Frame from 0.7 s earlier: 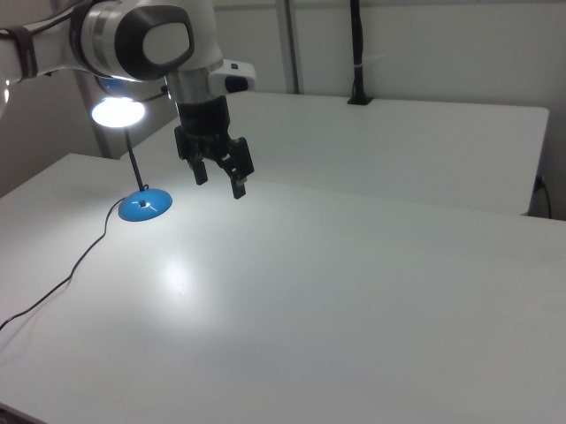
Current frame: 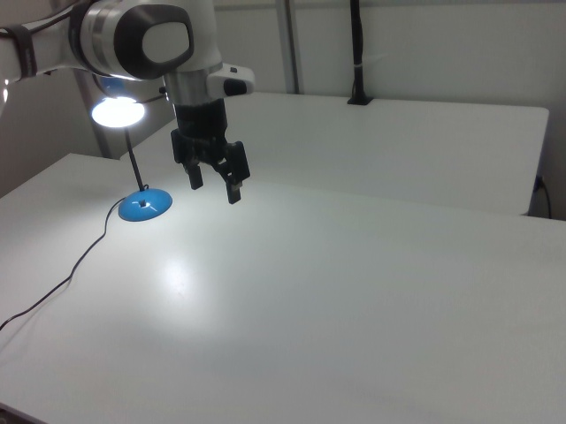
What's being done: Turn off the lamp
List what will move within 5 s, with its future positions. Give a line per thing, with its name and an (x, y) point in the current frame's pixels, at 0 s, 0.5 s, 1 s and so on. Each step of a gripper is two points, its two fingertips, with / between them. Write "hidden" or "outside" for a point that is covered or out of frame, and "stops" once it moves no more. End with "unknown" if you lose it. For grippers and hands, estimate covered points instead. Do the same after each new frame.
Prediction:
gripper: (234, 201)/(200, 188) (226, 198)/(194, 187) (189, 200)/(183, 199) (161, 193)/(160, 193) (155, 202)/(155, 202) (151, 206)/(150, 206) (151, 203)/(150, 203) (145, 206)/(144, 206) (146, 208)/(146, 208) (147, 208)/(147, 208) (149, 204)/(148, 204)

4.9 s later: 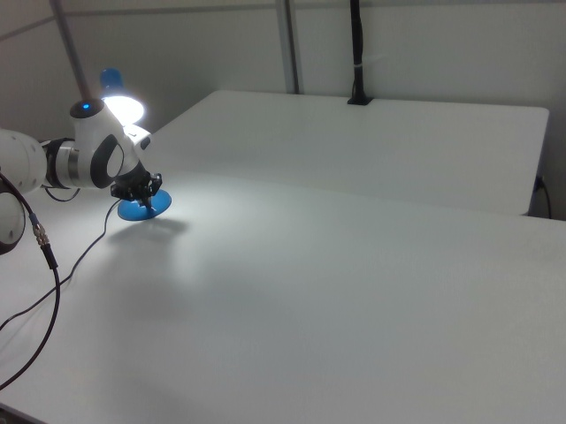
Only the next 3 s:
gripper: (149, 204)/(149, 204) (141, 203)/(141, 203) (141, 206)/(141, 206) (146, 202)/(145, 202) (179, 188)/(179, 188) (221, 188)/(194, 180) (231, 193)/(195, 179)

